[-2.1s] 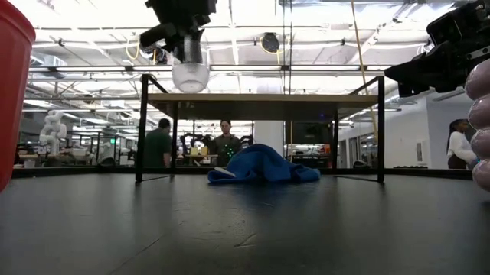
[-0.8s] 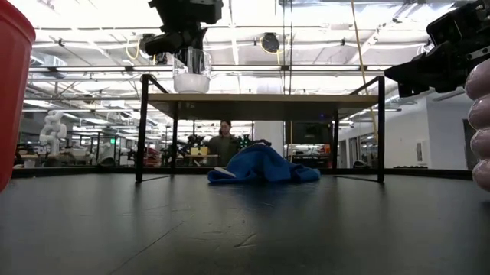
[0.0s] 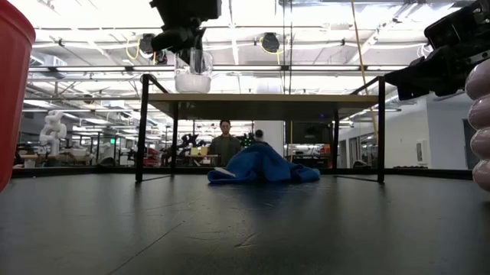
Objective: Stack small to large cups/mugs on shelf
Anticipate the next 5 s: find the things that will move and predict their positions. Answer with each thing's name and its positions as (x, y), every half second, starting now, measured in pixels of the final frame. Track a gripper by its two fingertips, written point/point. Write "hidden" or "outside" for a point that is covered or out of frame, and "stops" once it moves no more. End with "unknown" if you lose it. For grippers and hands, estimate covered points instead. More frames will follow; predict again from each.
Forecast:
left gripper: (191, 71)/(201, 74) (196, 52)/(202, 51) (171, 5)/(176, 5) (151, 12)/(154, 12) (147, 11)/(151, 10) (145, 30)/(148, 27) (132, 35)/(135, 32) (132, 61)/(135, 58) (130, 70)/(133, 67) (116, 76)/(119, 73) (114, 85)/(117, 81)

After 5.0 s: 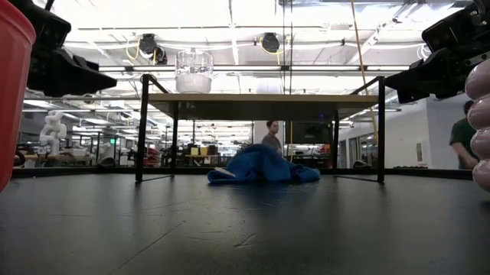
left gripper: (114, 85)/(117, 81) (114, 85)/(117, 81) (112, 81)/(115, 77) (99, 83)/(102, 61) (95, 77)/(97, 49) (93, 69)/(96, 40) (93, 65)/(97, 32) (92, 61)/(99, 24) (76, 59)/(83, 18) outside outside

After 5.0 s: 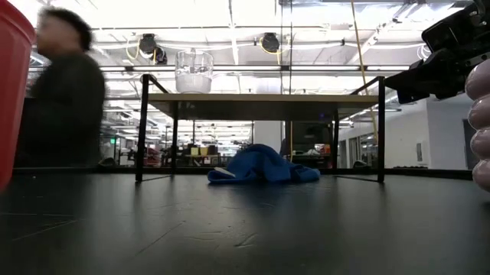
red mug: (13, 92) (13, 92) (13, 92) (13, 92) (13, 92) (13, 92) (13, 91) (13, 91) (12, 83) (6, 53) (6, 53)

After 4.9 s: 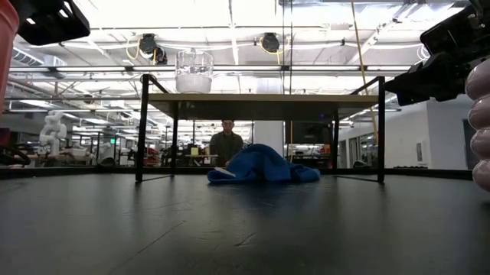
red mug: (6, 53) (6, 53) (6, 56) (7, 60) hidden hidden hidden hidden (43, 37) (47, 38) (43, 57)
left gripper: (0, 57)/(4, 50) (0, 56)/(3, 48) (0, 57)/(3, 49) (0, 61)/(3, 53) outside outside outside outside (27, 15)/(42, 6) (30, 19)/(46, 10) (23, 37)/(40, 24)

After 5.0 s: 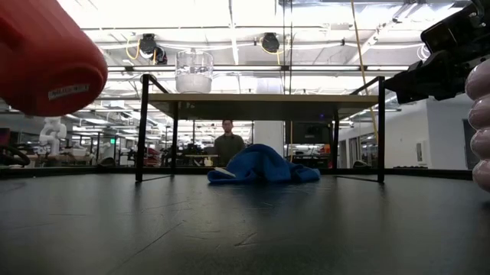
red mug: (43, 57) (54, 62) (96, 45) (154, 22) (207, 9) (231, 6) (246, 6) (251, 7) (254, 23) (255, 41) (251, 51)
left gripper: (23, 37)/(40, 24) (35, 43)/(49, 31) (74, 36)/(82, 24) (134, 19)/(140, 9) outside outside (238, 1)/(244, 0) (239, 4)/(246, 0) (243, 22)/(250, 16) (244, 41)/(252, 34) (241, 47)/(249, 42)

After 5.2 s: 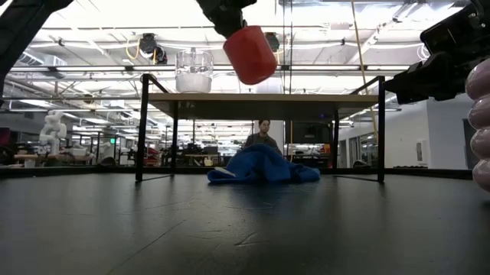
red mug: (250, 55) (246, 54) (243, 60) (238, 69) (241, 69) stops
left gripper: (240, 50)/(248, 46) (236, 49)/(244, 44) (233, 54)/(242, 50) (230, 62)/(239, 59) (234, 63)/(242, 60) (237, 63)/(245, 61) stops

